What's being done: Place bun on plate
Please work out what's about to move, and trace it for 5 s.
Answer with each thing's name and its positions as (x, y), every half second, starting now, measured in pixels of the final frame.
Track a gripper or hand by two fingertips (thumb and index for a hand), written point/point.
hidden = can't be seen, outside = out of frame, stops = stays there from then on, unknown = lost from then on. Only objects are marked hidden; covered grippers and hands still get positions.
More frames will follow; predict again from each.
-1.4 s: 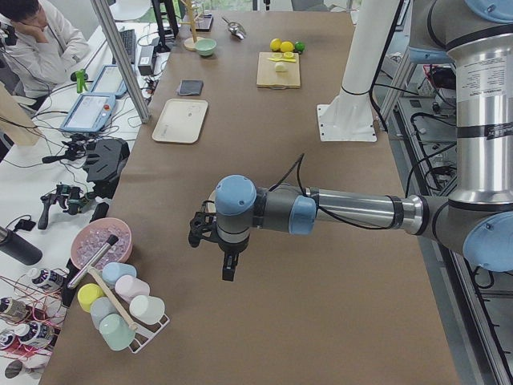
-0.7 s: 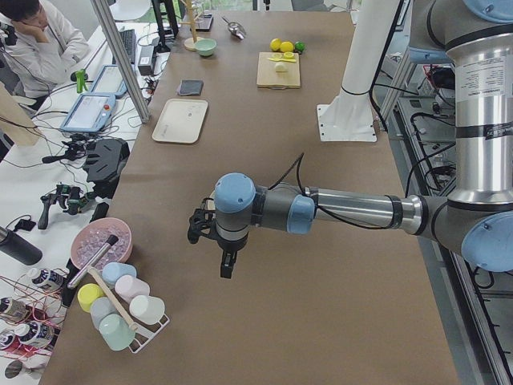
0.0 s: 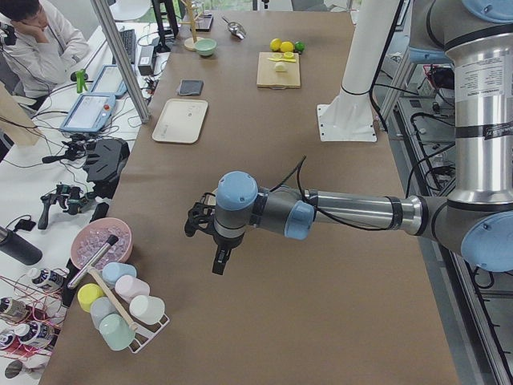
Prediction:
round cream plate: hidden hidden hidden (233, 204) (233, 204) (233, 204) (236, 203) (240, 201) (244, 183) (248, 155) (251, 126)
human hand on the left: (17, 29)/(11, 22) (17, 29)/(11, 22) (17, 29)/(11, 22) (17, 29)/(11, 22) (17, 29)/(11, 22) (17, 29)/(11, 22) (17, 29)/(11, 22) (17, 29)/(11, 22) (16, 27)/(11, 19) (14, 24)/(12, 15) (12, 21)/(12, 11)
robot's left gripper: (219, 269)/(228, 242) (200, 254)/(214, 229) (187, 248)/(203, 224) (190, 246)/(206, 223) (196, 233)/(208, 212) (207, 228)/(217, 209) (216, 232)/(225, 214) (229, 226)/(231, 222) (231, 206)/(231, 204) (231, 165)/(231, 164) (245, 141)/(245, 140)
robot's right gripper: (266, 10)/(264, 3) (261, 6)/outside outside (255, 2)/outside (252, 18)/(251, 11) (252, 34)/(252, 27) stops

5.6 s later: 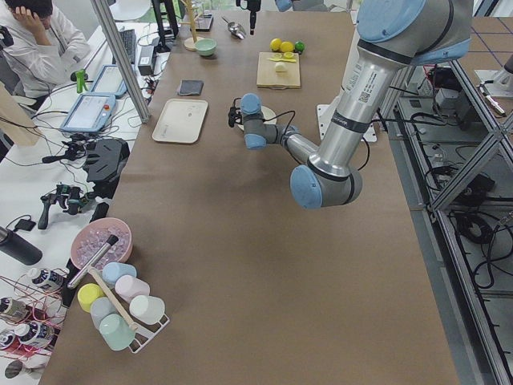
small pale bun: (281, 67) (281, 67) (281, 67) (281, 67) (281, 67) (281, 67) (280, 67) (277, 70) (275, 73) (267, 86) (258, 102)
human hand on the left: (15, 18)/(16, 8) (18, 22)/(19, 14) (20, 25)/(22, 18) stops
robot's left gripper: (253, 133)/(254, 130) (242, 136)/(244, 120) (213, 149)/(215, 129) (184, 169)/(191, 148) (174, 182)/(184, 160) (185, 221)/(194, 197) (194, 242)/(200, 216) (194, 243)/(201, 218) (194, 244)/(201, 218) (196, 245)/(202, 220) (199, 248)/(205, 222)
robot's right gripper: (252, 36)/(252, 29) (251, 43)/(252, 36) (258, 60)/(260, 53) (269, 68)/(271, 60) (278, 72)/(278, 63) (280, 71)/(280, 63) (280, 72)/(280, 66) (280, 71)/(280, 69) (276, 75)/(276, 73) (266, 88)/(267, 86) (258, 104)/(258, 102)

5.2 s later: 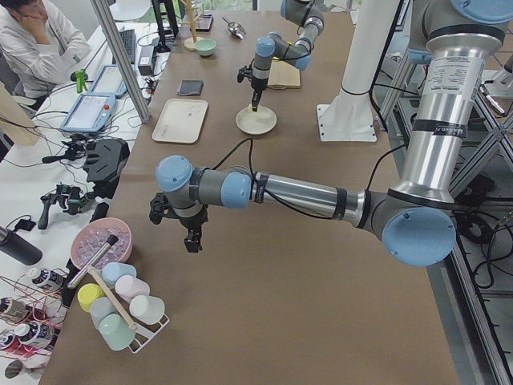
robot's left gripper: (199, 249)/(205, 223) (199, 248)/(205, 223) (199, 249)/(205, 223) (207, 262)/(211, 235) (228, 279)/(229, 251) (231, 277)/(232, 248) stops
robot's right gripper: (254, 112)/(255, 109) (255, 120)/(258, 111) (254, 119)/(258, 109) (244, 111)/(248, 101) (232, 84)/(235, 75) (226, 52)/(227, 45) (240, 24)/(239, 17) (259, 11)/(258, 4) (264, 12)/(264, 4) (263, 7)/outside (268, 6)/outside

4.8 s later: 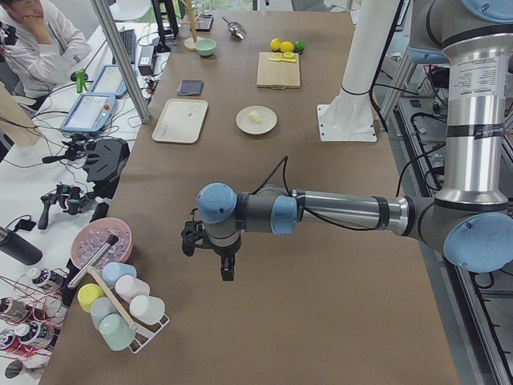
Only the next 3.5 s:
human hand on the left: (22, 23)/(25, 17) (22, 23)/(25, 17) (22, 23)/(24, 17) (16, 21)/(17, 13) (11, 19)/(9, 9) (11, 20)/(9, 11) (12, 22)/(11, 13) (13, 23)/(12, 15)
robot's left gripper: (230, 275)/(231, 246) (230, 275)/(231, 246) (233, 281)/(234, 252) (233, 290)/(234, 261) stops

